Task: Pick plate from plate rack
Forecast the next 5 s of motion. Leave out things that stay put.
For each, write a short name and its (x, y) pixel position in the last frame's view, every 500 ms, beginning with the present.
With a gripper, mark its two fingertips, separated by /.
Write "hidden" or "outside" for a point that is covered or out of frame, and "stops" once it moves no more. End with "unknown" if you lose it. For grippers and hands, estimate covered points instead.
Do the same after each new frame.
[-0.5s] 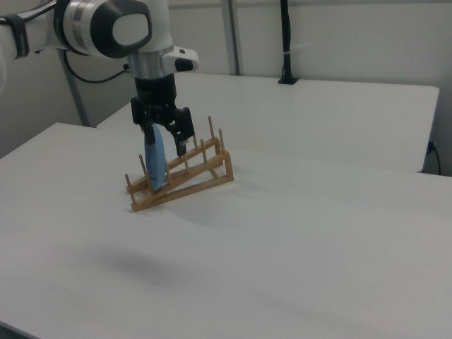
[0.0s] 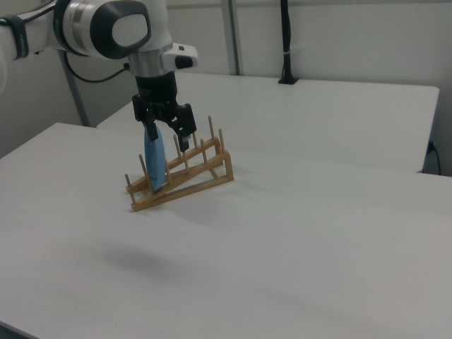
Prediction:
blue plate: (155, 156) (155, 156) (155, 156) (155, 156) (155, 156) (155, 146) (156, 132) (156, 119) (178, 150) (204, 190) (229, 230)
gripper: (185, 149)/(156, 140) (188, 145)/(159, 137) (182, 106)/(154, 110) (163, 104)/(146, 116) (161, 113)/(148, 123) (162, 129)/(151, 138) (159, 131)/(157, 132) (158, 102)/(157, 104) (182, 84)/(180, 84) (198, 175)/(196, 173) (249, 241)/(247, 240)

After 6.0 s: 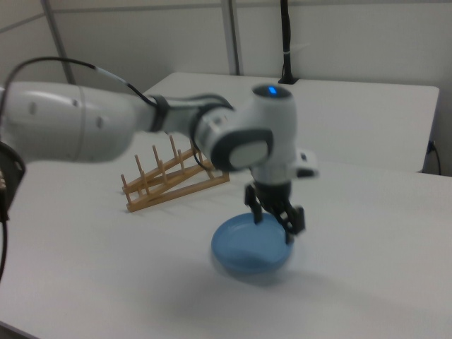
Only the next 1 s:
gripper: (289, 242)/(260, 224) (181, 158)/(152, 150) (173, 152)/(143, 145)

